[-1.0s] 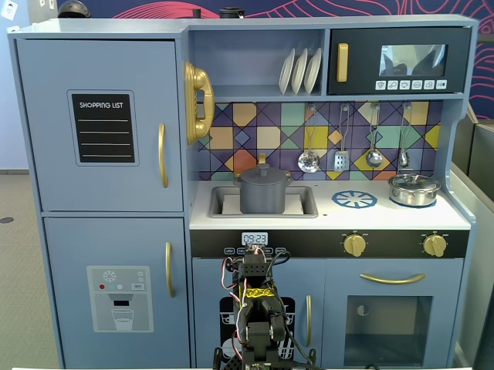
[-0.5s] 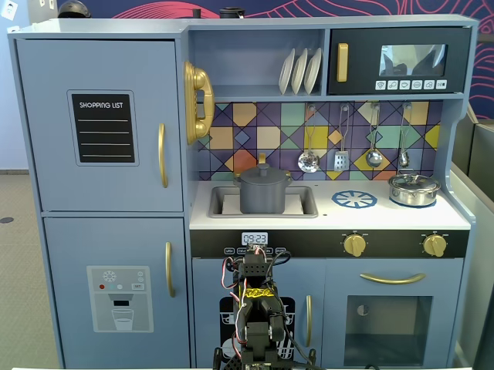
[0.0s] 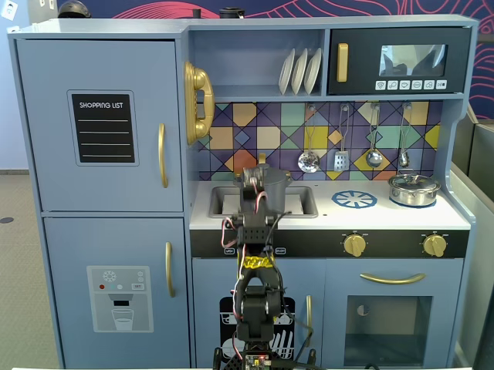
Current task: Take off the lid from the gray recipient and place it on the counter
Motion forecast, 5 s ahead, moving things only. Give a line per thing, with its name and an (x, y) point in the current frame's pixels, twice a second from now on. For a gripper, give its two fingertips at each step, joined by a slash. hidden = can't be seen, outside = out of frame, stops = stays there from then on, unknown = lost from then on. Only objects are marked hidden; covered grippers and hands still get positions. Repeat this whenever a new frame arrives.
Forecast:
gray pot lid: (263, 174) (263, 174) (263, 174) (263, 174) (280, 173) (302, 171) (325, 181) (341, 200) (341, 205) stops
black robot gripper: (251, 193)/(257, 193) (255, 169)/(273, 167) (258, 166)/(276, 165) (259, 168)/(270, 167) (276, 168)/(286, 168) (297, 167)/(307, 167) (320, 177)/(329, 177) (335, 194)/(346, 192) (335, 196)/(349, 194) (317, 213)/(331, 210) (273, 249)/(281, 248)

